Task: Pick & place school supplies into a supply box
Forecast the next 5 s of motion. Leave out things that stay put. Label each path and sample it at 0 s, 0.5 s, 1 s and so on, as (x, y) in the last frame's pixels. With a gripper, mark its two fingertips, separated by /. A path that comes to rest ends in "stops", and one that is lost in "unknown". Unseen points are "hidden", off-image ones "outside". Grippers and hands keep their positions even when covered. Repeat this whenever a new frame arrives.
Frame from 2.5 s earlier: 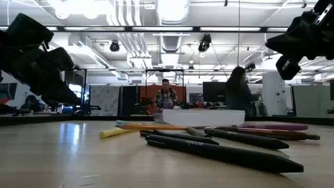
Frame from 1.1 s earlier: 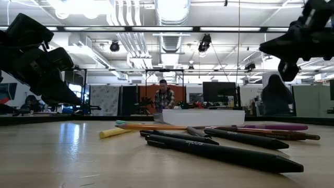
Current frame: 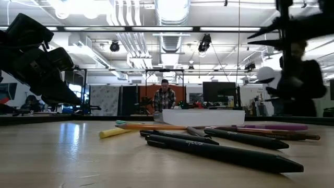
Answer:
purple pen: (270, 127) (270, 127) (270, 127) (269, 127) (265, 127) (263, 126) (263, 127) (264, 127) (253, 112) (226, 83) (207, 92)
thin red pencil: (231, 128) (231, 128) (231, 128) (231, 128) (231, 128) (230, 128) (229, 128) (227, 128) (219, 112) (203, 81) (198, 91)
robot's right gripper: (246, 41)/(247, 44) (301, 81)/(301, 82) (286, 99)/(280, 96) (283, 110)/(274, 108) (279, 129)/(271, 126) (268, 122)/(262, 118) (267, 132)/(260, 127) (269, 139)/(265, 137) (260, 121)/(259, 120) (223, 82)/(223, 82) (208, 94)/(208, 93)

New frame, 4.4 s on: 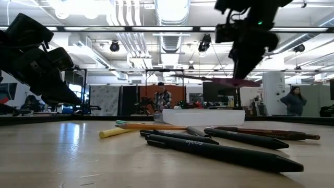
purple pen: (231, 81) (207, 88) (210, 107) (212, 102) hidden hidden hidden hidden hidden hidden hidden
thin red pencil: (204, 79) (198, 87) (195, 107) (196, 102) hidden hidden hidden hidden hidden hidden hidden
robot's left gripper: (78, 105)/(77, 103) (78, 105)/(77, 103) (78, 105)/(77, 103) (78, 105)/(77, 103) (78, 105)/(77, 103) (78, 105)/(77, 103) (78, 105)/(77, 103) (78, 105)/(77, 103) (78, 105)/(77, 103) (78, 105)/(77, 102) (100, 68)/(101, 63)
robot's right gripper: (233, 85)/(232, 85) (206, 89)/(206, 89) (211, 107)/(211, 107) (215, 104)/(214, 103) (224, 114)/(224, 114) (215, 107)/(215, 107) (220, 96)/(217, 96) (246, 97)/(240, 98) (249, 111)/(248, 114) (253, 116)/(253, 117) (253, 115)/(254, 116)

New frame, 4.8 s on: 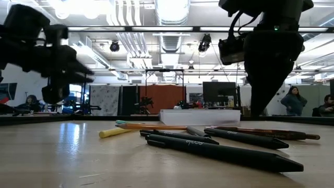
green pen: (130, 123) (130, 123) (130, 123) (130, 123) (130, 123) (130, 124) (136, 115) (173, 93) hidden hidden hidden
robot's left gripper: (94, 80)/(95, 75) (111, 47)/(112, 43) (127, 76)/(125, 76) (141, 94)/(134, 96) (134, 113)/(126, 116) (130, 125)/(123, 127) (123, 125)/(123, 125) (184, 70)/(184, 69) (200, 99)/(200, 99) (185, 83)/(185, 83) (155, 59)/(155, 58)
robot's right gripper: (254, 115)/(254, 116) (264, 118)/(263, 118) (307, 131)/(300, 128) (309, 118)/(307, 117) (298, 115)/(296, 114) (293, 114)/(293, 114) (291, 113)/(292, 113) (272, 104)/(276, 105) (272, 103)/(276, 104) (271, 104)/(274, 104) (259, 108)/(259, 110)

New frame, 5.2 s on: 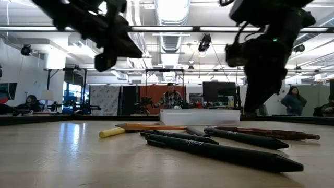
translucent lilac pen: (244, 130) (244, 130) (255, 131) (259, 129) (226, 105) (207, 90) hidden hidden hidden hidden hidden
brown pen: (267, 133) (267, 133) (256, 134) stops
robot's left gripper: (141, 56)/(141, 55) (116, 54)/(116, 53) (114, 57)/(114, 56) (114, 57)/(114, 56) (115, 56)/(115, 55) (118, 60)/(119, 59) (118, 61)/(119, 60) (109, 84)/(110, 83) (106, 104)/(107, 103) (98, 108)/(104, 102) (105, 103)/(115, 99)
robot's right gripper: (246, 112)/(248, 114) (247, 128)/(250, 129) (247, 137)/(249, 136) (250, 128)/(251, 128) (220, 85)/(220, 85) (201, 98)/(201, 97) (200, 101)/(199, 99) (200, 81)/(203, 81) (228, 70)/(237, 72) (270, 66)/(277, 67) (300, 79)/(302, 78)

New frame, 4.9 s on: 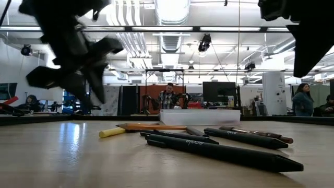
yellow pen: (118, 131) (116, 130) (120, 122) (147, 89) (184, 83) hidden hidden hidden hidden hidden hidden
brown pen: (256, 134) (256, 134) (256, 134) (256, 134) (256, 134) (256, 134) (256, 134) (256, 134) (256, 134) (257, 134) (254, 123)
robot's left gripper: (95, 107)/(104, 103) (124, 126)/(131, 125) (117, 137)/(121, 138) (142, 98)/(143, 98) (192, 71)/(193, 70) (196, 106)/(197, 106) (191, 83)/(194, 83) (182, 49)/(185, 46) (151, 30)/(155, 21) (136, 28)/(140, 19) (135, 30)/(138, 21)
robot's right gripper: (298, 77)/(301, 76) (294, 82)/(297, 80) (294, 83)/(297, 81) (293, 82)/(296, 80) (291, 72)/(295, 72) (298, 75)/(303, 75) (292, 75)/(295, 76) (265, 87)/(270, 89) (240, 90)/(249, 97) (238, 129)/(249, 130) (243, 130)/(244, 130)

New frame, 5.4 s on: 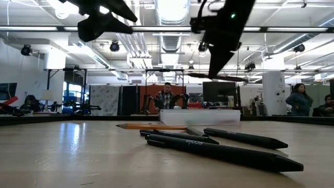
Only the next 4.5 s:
black pen: (146, 128) (146, 128) (146, 128) (146, 128) (145, 128) (138, 127) (146, 116) (186, 90) hidden hidden
robot's left gripper: (133, 32)/(136, 22) (124, 68)/(131, 59) (125, 98)/(134, 91) (135, 111)/(146, 109) (147, 119)/(157, 116) (136, 134)/(145, 134) (143, 114)/(144, 114) (196, 78)/(196, 79) (196, 88)/(200, 89) (170, 48)/(175, 44)
robot's right gripper: (211, 79)/(211, 79) (200, 93)/(199, 92) (207, 81)/(209, 78) (231, 65)/(236, 63) (241, 59)/(247, 58) (249, 62)/(256, 62) (254, 57)/(262, 58) (267, 55)/(275, 55) (295, 46)/(302, 49) (265, 59)/(271, 65)

